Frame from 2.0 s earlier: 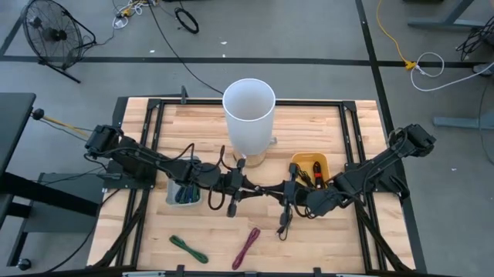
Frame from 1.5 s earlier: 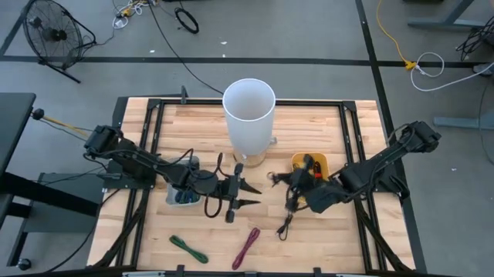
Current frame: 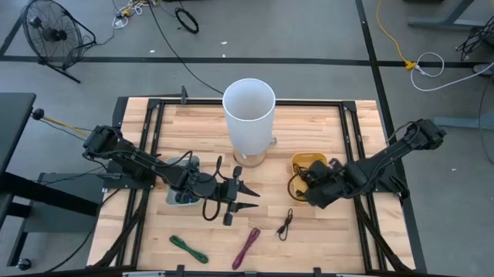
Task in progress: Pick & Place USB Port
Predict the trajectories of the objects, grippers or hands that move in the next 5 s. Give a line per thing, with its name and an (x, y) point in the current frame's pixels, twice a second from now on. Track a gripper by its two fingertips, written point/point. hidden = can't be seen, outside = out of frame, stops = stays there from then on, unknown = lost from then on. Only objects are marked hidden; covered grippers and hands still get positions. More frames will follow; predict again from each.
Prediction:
black USB cable: (286, 225) (286, 225) (286, 225) (286, 225) hidden hidden hidden hidden hidden (296, 196) (302, 181)
robot's right gripper: (307, 183)/(313, 176) (287, 230)/(287, 222) (284, 240)/(284, 235) (274, 258)/(273, 254) (285, 234)/(284, 230) (285, 233)/(283, 221) (288, 231)/(285, 220) (288, 231)/(285, 220) (288, 225)/(287, 224) (288, 211)/(288, 210) (312, 172)/(312, 172)

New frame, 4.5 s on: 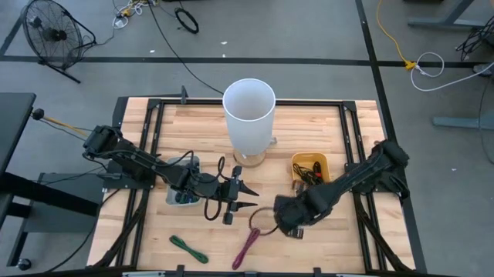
black USB cable: (296, 196) (302, 181) (305, 175) (305, 176) (306, 178) (307, 178) hidden hidden hidden hidden hidden
robot's left gripper: (259, 196)/(258, 204) (259, 196)/(257, 204) (259, 196)/(258, 204) (259, 196)/(257, 204) (259, 196)/(257, 205) (249, 206)/(247, 214) (234, 228)/(234, 235) (236, 237)/(237, 244) (241, 233)/(242, 239) (247, 233)/(248, 238) (255, 232)/(255, 238)
robot's right gripper: (288, 211)/(288, 210) (312, 172)/(312, 172) (316, 175)/(316, 175) (311, 176)/(313, 174) (309, 173)/(313, 170) (304, 175)/(307, 171) (302, 176)/(305, 172) stops

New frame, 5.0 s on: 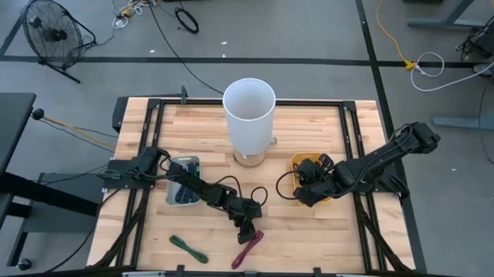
maroon cord bundle: (248, 249) (249, 249) (246, 244) (243, 238) (224, 204) (196, 169) (184, 165) (182, 174) (181, 184) (182, 184) (185, 179)
robot's left gripper: (255, 232)/(255, 238) (256, 233)/(257, 238) (256, 234)/(256, 237) (255, 236)/(255, 236) (238, 206)/(238, 206) (190, 153)/(190, 153) (183, 156)/(183, 156) (186, 162)/(186, 162) (183, 170)/(183, 170) (184, 166)/(186, 167) (183, 179)/(185, 182)

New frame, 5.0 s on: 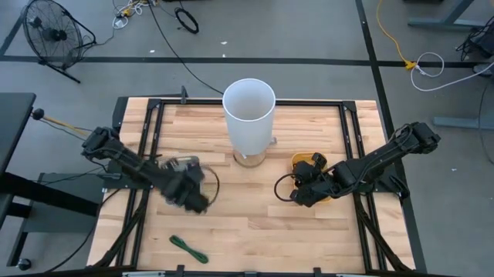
green cord bundle: (189, 249) (189, 249) (189, 249) (189, 249) (189, 249) (189, 249) (194, 239) (187, 207) (180, 181) (183, 178) (188, 181)
robot's left gripper: (183, 179)/(185, 182) (192, 234)/(191, 239) (194, 233)/(193, 243) (191, 243)/(189, 255) (190, 244)/(187, 254) (192, 247)/(190, 257) (201, 243)/(201, 245) (190, 199)/(191, 200) (180, 172)/(181, 173) (186, 173)/(186, 174) (186, 171)/(191, 174)

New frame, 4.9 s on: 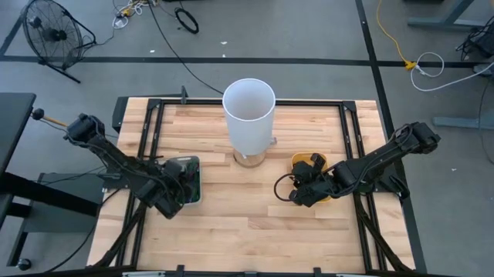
robot's left gripper: (186, 173)/(190, 175) (192, 166)/(197, 172) (195, 153)/(199, 161) (195, 165)/(196, 174) (200, 155)/(200, 163) (200, 152)/(200, 160) (200, 151)/(200, 159) (201, 151)/(201, 158) (201, 152)/(201, 159) (187, 160)/(184, 168) (184, 162)/(181, 170)
robot's right gripper: (290, 177)/(292, 172) (286, 174)/(288, 169) (285, 161)/(288, 157) (300, 164)/(300, 159) (322, 162)/(321, 156) (312, 172)/(311, 167) (310, 149)/(311, 145) (308, 156)/(308, 152) (308, 156)/(309, 152) stops

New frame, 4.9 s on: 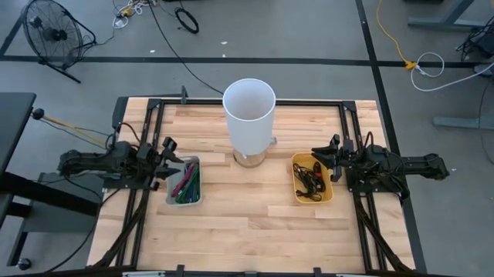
robot's left gripper: (184, 163)/(181, 171) (185, 160)/(182, 169) (189, 162)/(186, 170) (194, 156)/(194, 164) stops

